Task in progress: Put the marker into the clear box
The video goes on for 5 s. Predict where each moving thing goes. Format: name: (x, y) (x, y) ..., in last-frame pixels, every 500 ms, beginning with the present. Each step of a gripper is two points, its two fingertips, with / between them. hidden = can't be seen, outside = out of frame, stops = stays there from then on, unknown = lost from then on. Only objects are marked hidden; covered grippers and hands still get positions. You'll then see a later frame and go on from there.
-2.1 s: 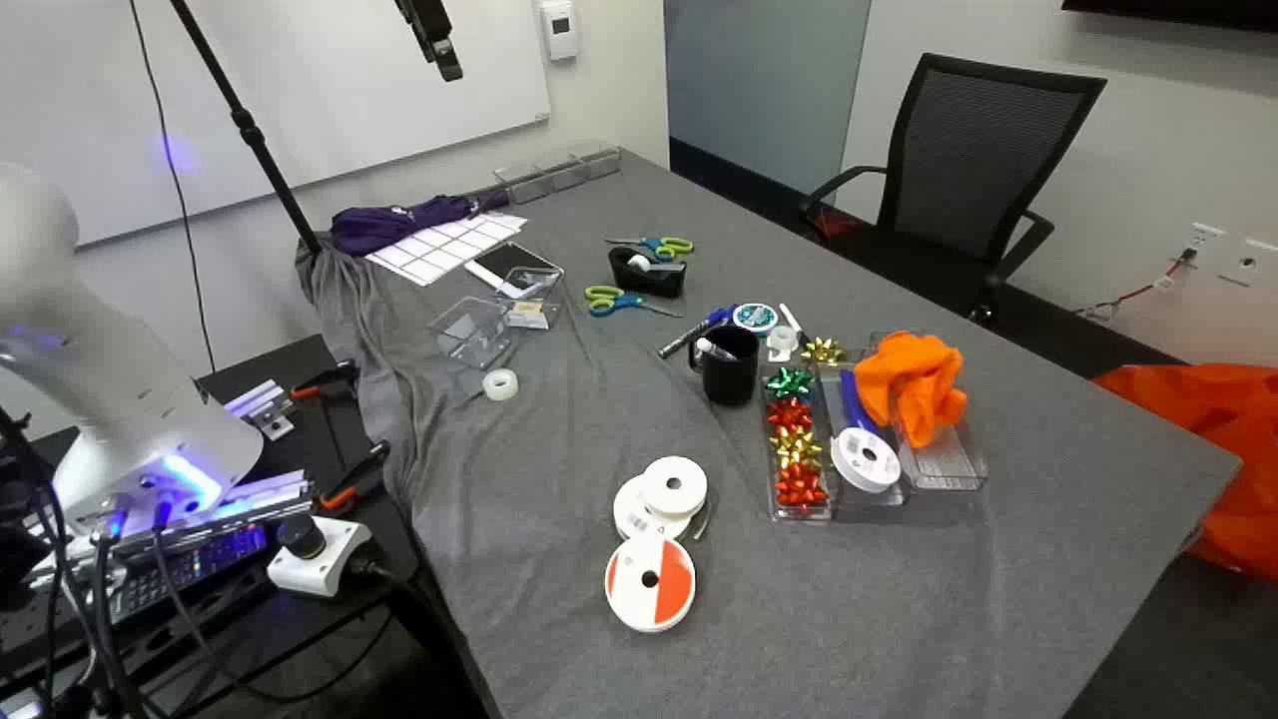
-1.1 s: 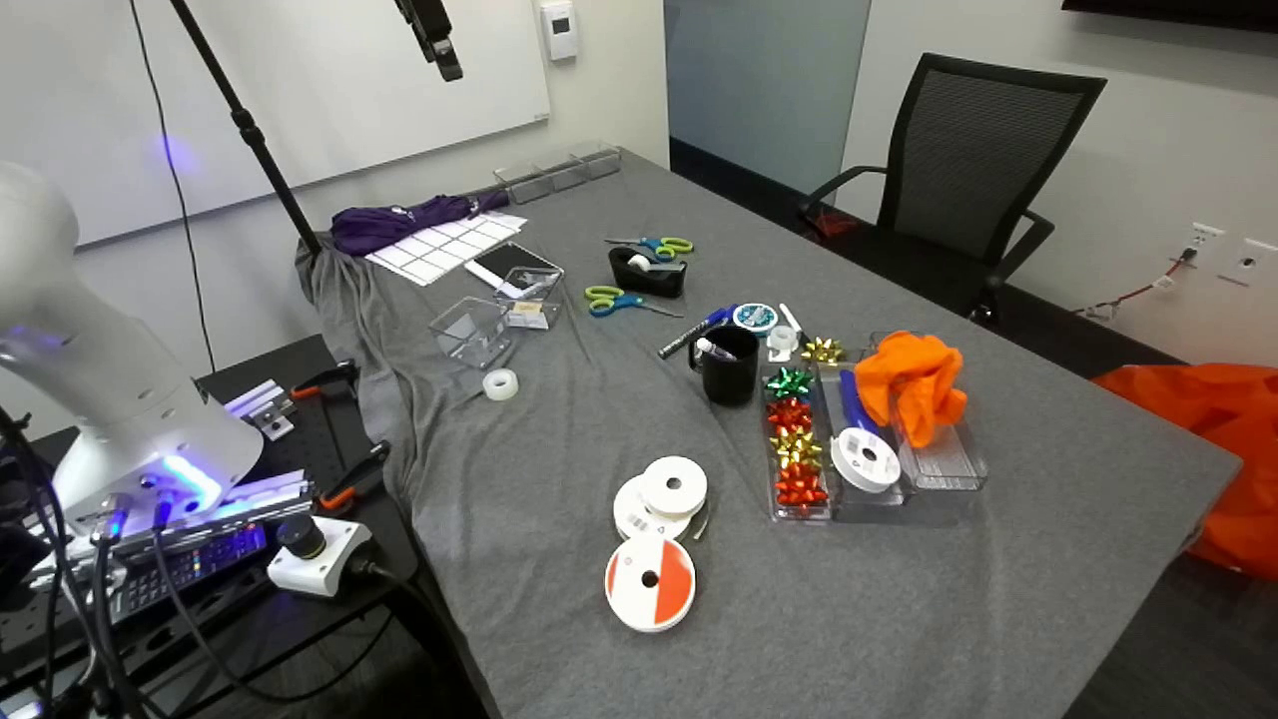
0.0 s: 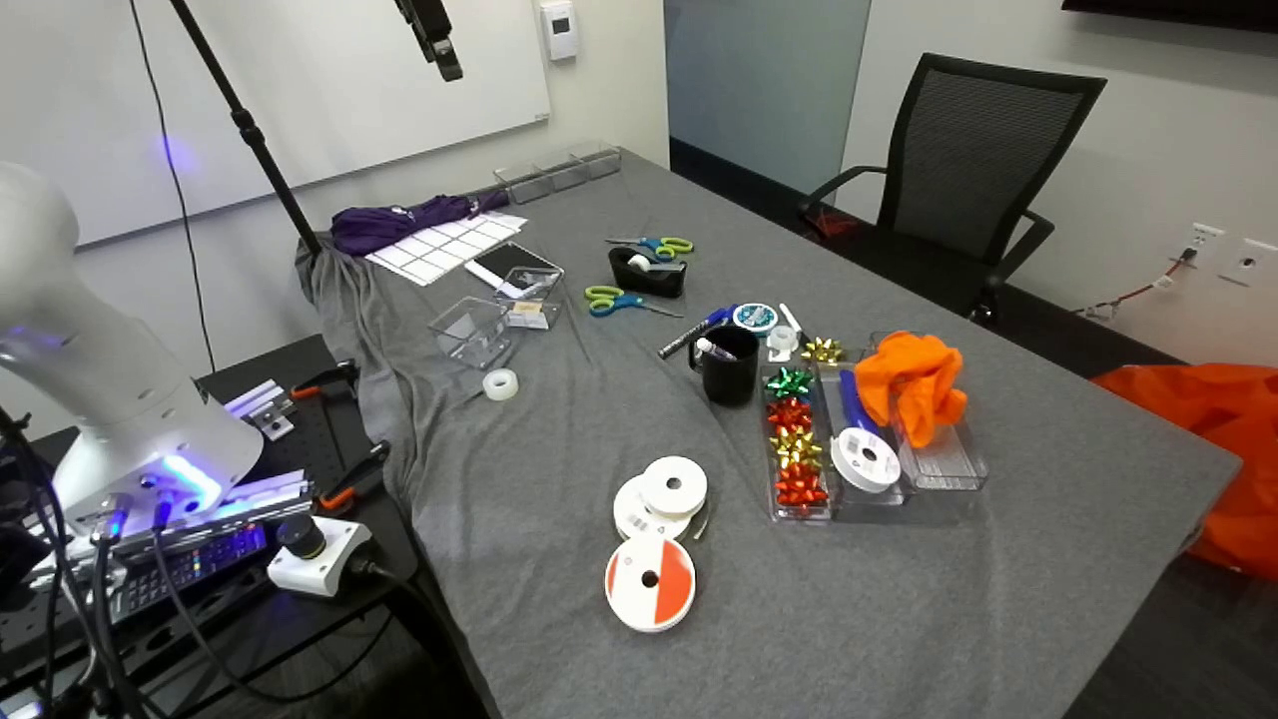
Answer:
gripper: (456, 73)/(438, 57) (457, 75)/(441, 58) (509, 114)/(491, 89) (576, 160)/(542, 131) (579, 157)/(544, 129) (603, 200)/(567, 174) (640, 280)/(605, 253) (667, 304)/(633, 277) (680, 327)/(644, 301) (686, 347)/(650, 322) (692, 345)/(655, 322)

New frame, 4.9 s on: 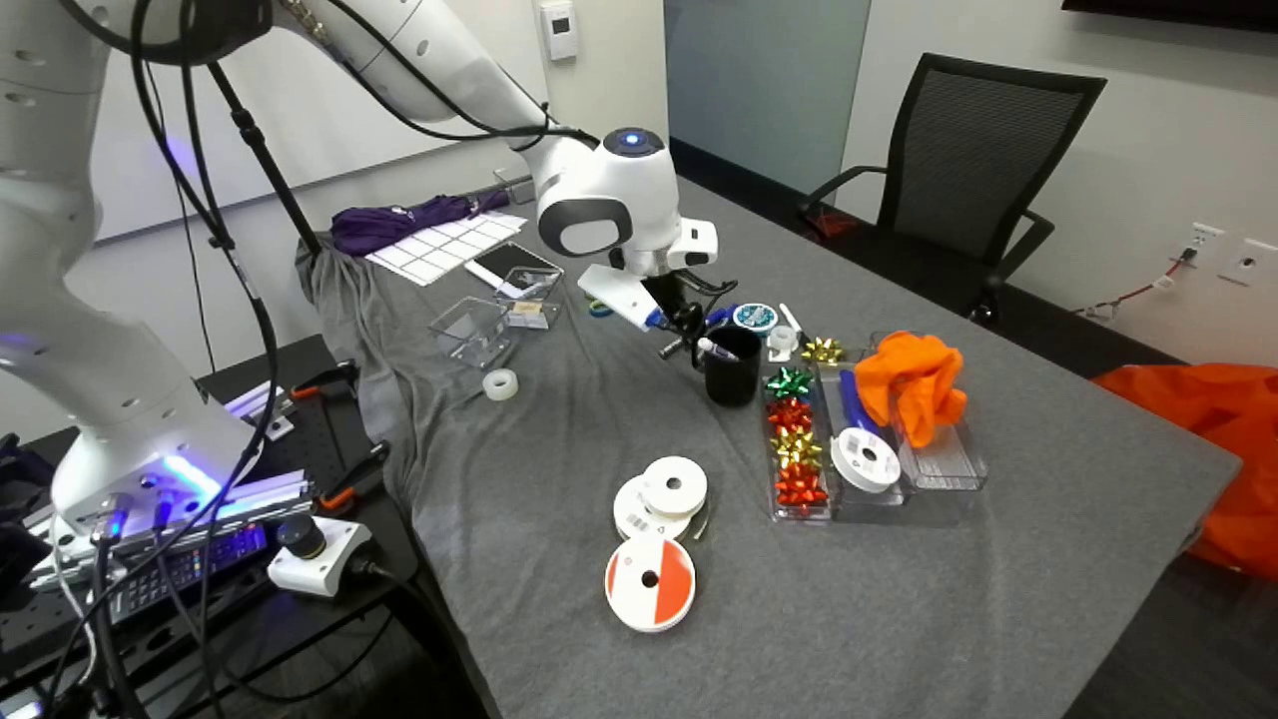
gripper: (690, 347)/(653, 324) (690, 343)/(651, 322) (684, 342)/(647, 321) (683, 342)/(647, 319) (683, 341)/(647, 319) (681, 341)/(646, 318) (683, 349)/(654, 328) (683, 342)/(671, 334) stops

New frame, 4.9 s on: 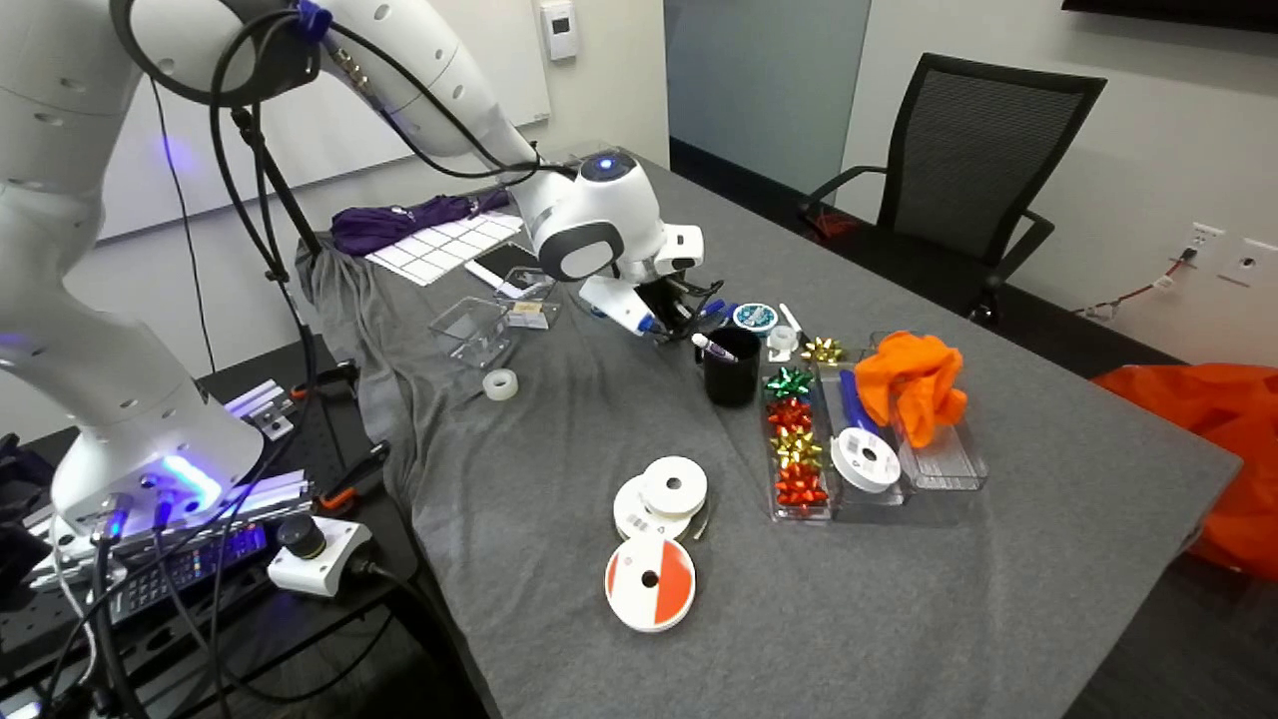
gray marker with blue cap: (689, 326) (678, 316) (642, 312) (606, 308) (605, 304) (579, 296) (534, 284) (498, 275) (496, 276) (504, 289) (509, 296)
gripper: (681, 336)/(675, 333) (670, 329)/(664, 325) (649, 327)/(642, 323) (596, 321)/(589, 316) (596, 313)/(589, 308) (579, 306)/(572, 302) (528, 290)/(520, 286) (488, 275)/(481, 271) (486, 279)/(480, 274) (496, 289)/(492, 283) (502, 297)/(496, 287)

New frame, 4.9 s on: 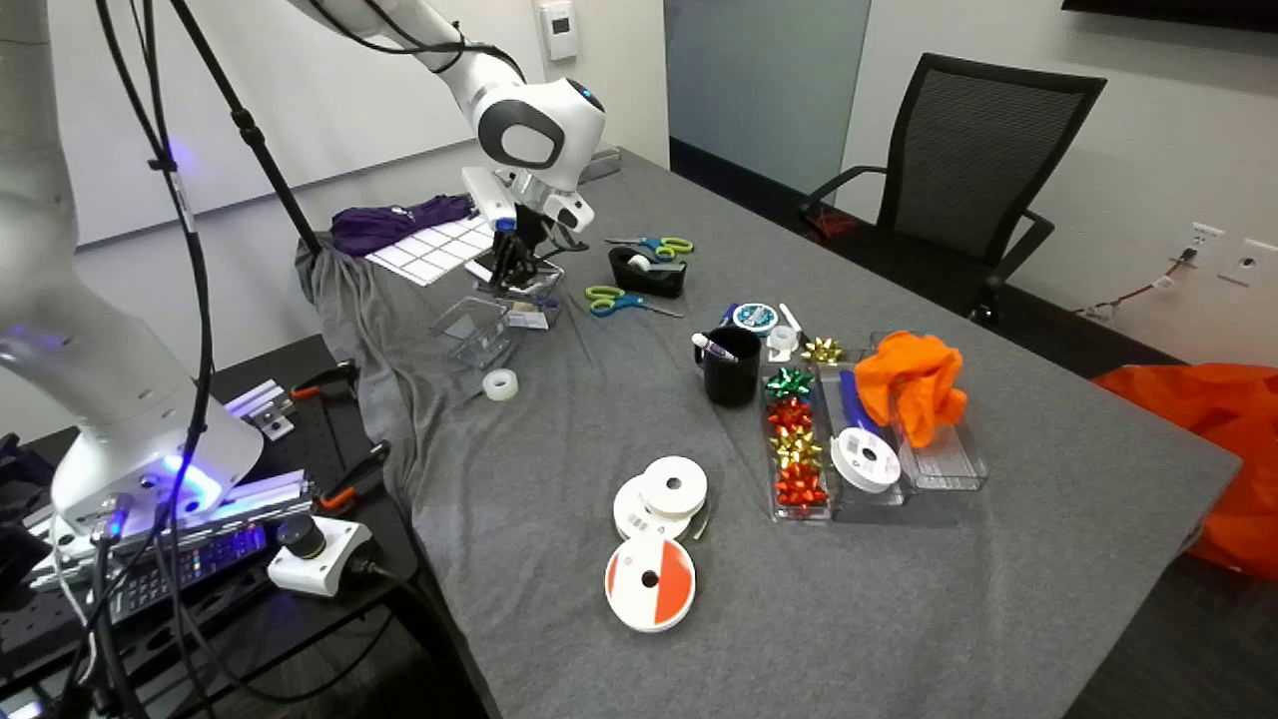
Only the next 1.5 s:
gripper: (501, 296)/(497, 287) (506, 300)/(492, 275) (499, 292)/(474, 261) (496, 296)/(458, 273)

